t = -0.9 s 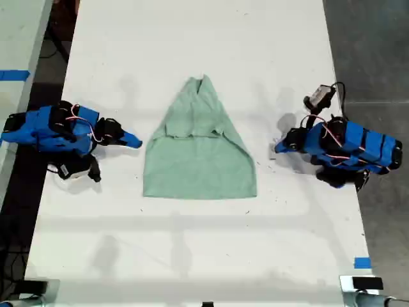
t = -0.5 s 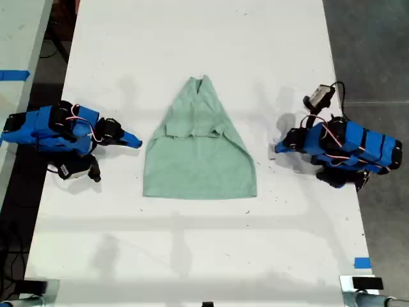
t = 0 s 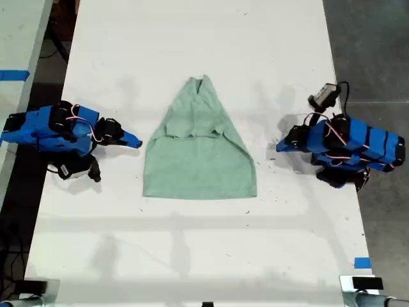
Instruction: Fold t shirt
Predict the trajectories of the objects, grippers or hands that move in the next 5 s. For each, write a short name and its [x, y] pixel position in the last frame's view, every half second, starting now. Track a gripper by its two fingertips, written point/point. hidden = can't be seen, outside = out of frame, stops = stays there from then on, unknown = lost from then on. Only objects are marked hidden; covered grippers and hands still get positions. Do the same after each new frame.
robot's right gripper: [280, 148]/[280, 148] [260, 158]/[271, 160] [258, 166]/[260, 166] [224, 158]/[225, 158] [208, 165]/[219, 163] [248, 152]/[249, 152] [268, 156]/[270, 156] stops

